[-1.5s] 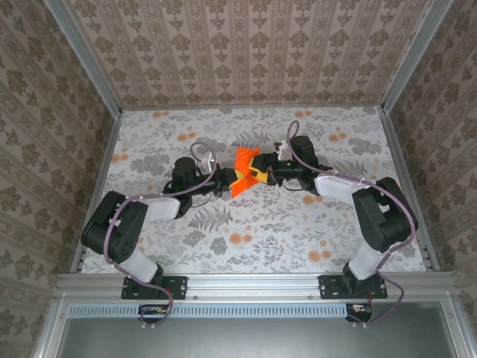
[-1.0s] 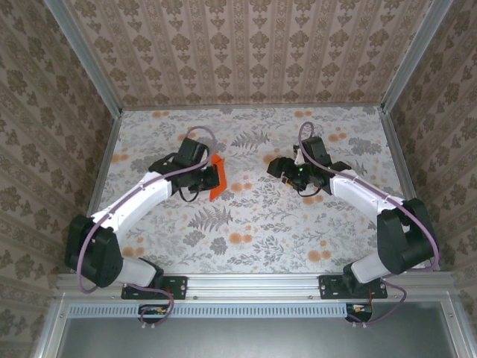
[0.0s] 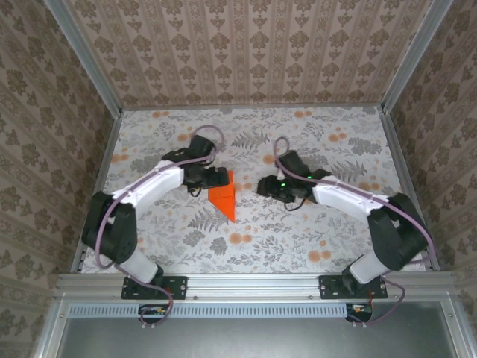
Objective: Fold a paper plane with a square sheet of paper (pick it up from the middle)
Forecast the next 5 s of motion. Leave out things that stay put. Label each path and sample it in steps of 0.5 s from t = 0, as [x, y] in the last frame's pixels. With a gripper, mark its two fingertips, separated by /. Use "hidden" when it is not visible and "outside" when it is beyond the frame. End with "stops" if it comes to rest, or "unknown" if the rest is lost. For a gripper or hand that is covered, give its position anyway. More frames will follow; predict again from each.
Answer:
orange folded paper: [222, 192] [225, 193] [228, 193] [234, 194] [236, 194] [236, 192] [237, 191] [239, 190] stops
robot's left gripper: [202, 186]/[224, 182] [170, 198]/[192, 186] [178, 199]/[199, 187] [197, 201]/[216, 189] [217, 206]/[229, 195] [225, 208]/[233, 200] [229, 204]/[233, 200] [233, 196]/[236, 192] stops
robot's right gripper: [259, 191]/[271, 195] [216, 208]/[225, 208] [232, 209]/[240, 208] [237, 200]/[245, 199] [242, 203]/[249, 204] [244, 199]/[250, 202] [246, 198]/[251, 202] [246, 198]/[251, 202] [246, 199]/[251, 202] [249, 199]/[259, 195] [242, 210]/[252, 200]

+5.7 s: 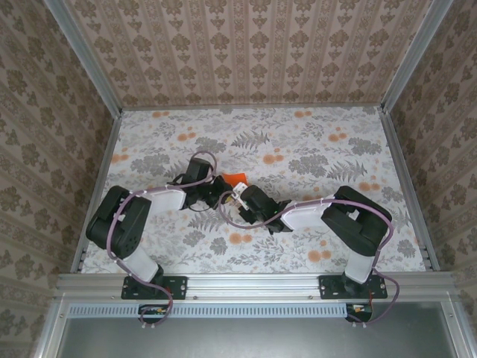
robot's left gripper: [234, 194]/[234, 194] [210, 186]/[215, 177] [220, 193]/[225, 187] [233, 199]/[237, 195] [235, 198]/[237, 195] [235, 197]/[237, 195] [235, 197]/[237, 194] [235, 197]/[237, 194] [229, 193]/[233, 189] [231, 193]/[234, 188] [231, 196]/[234, 193]

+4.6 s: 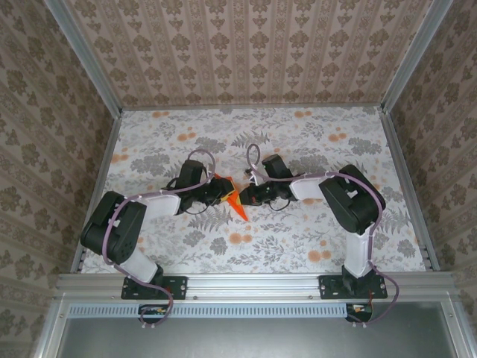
robot's right gripper: [237, 202]/[238, 202] [237, 206]/[238, 206] [238, 207]/[244, 207] [238, 213]/[243, 211] [239, 210]/[244, 208] [238, 206]/[245, 204] [238, 210]/[242, 209] stops

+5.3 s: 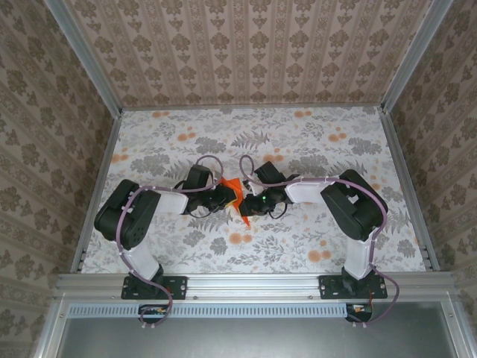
robot's right gripper: [240, 214]/[244, 214] [240, 213]/[244, 213] [243, 216]/[245, 216] [243, 217]/[246, 217] [244, 220]/[247, 220] [243, 211]/[247, 211] [238, 214]/[240, 215] [238, 216]/[240, 217] [241, 220]/[242, 220] [250, 231]/[251, 231] [241, 215]/[243, 215]

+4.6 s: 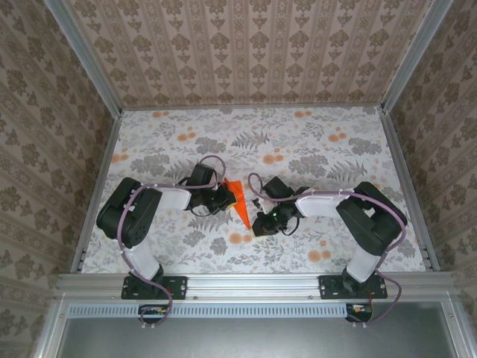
robot's left gripper: [235, 203]/[235, 202] [235, 202]/[235, 202] [235, 194]/[237, 193] [234, 198]/[235, 197] [233, 199]/[234, 198] [224, 191]/[225, 190] [209, 179]/[210, 178] [228, 185]/[228, 185] [233, 195]/[233, 195] [214, 179]/[214, 179] [206, 178]/[214, 175]
robot's right gripper: [254, 235]/[255, 235] [240, 215]/[241, 215] [241, 218]/[242, 218] [241, 218]/[242, 218] [242, 219]/[243, 219] [243, 220]/[244, 220] [243, 220]/[244, 220] [243, 220]/[244, 220] [243, 220]/[244, 220] [244, 221]/[245, 221] [240, 194]/[253, 194]

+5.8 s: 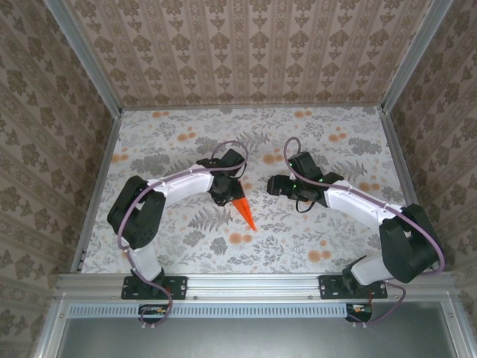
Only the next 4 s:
orange folded paper: [238, 201] [238, 202] [238, 199] [238, 198] [253, 190] [249, 195] [244, 201] stops
robot's left gripper: [227, 201]/[238, 197] [228, 204]/[229, 204] [226, 199]/[229, 198] [228, 199]/[228, 199] [245, 182]/[245, 182] [235, 197]/[236, 197] [231, 202]/[231, 202] stops
robot's right gripper: [270, 188]/[289, 192] [270, 191]/[288, 195] [270, 191]/[288, 195] [269, 191]/[287, 196] [266, 187]/[282, 191] [252, 200]/[266, 200] [244, 208]/[254, 207] [243, 211]/[251, 210] [248, 211]/[253, 211]

